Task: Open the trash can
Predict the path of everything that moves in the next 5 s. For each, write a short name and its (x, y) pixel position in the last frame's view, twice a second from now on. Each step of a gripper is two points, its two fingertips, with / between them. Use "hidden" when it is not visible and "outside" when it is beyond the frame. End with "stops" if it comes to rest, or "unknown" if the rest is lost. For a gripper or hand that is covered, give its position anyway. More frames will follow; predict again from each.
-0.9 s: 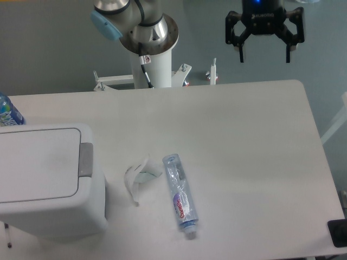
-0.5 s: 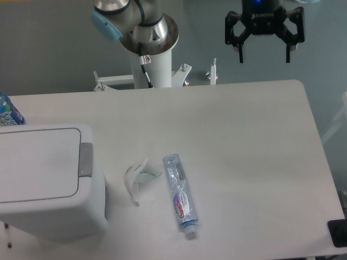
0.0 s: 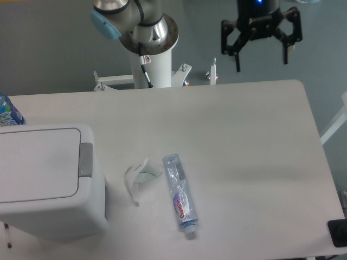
gripper: (287, 63)/(243, 72) (229, 102)/(186, 108) (170, 134)/(127, 133) (147, 157)/(103, 153) (139, 163)/(96, 159) (134, 166)/(91, 162) (133, 167)/(89, 163) (130, 169)/(87, 165) stops

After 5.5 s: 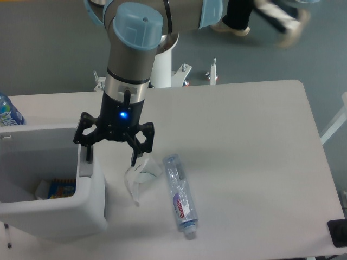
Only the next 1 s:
gripper: (130, 171)/(86, 166) (131, 168)/(85, 163) (222, 143)/(174, 150)

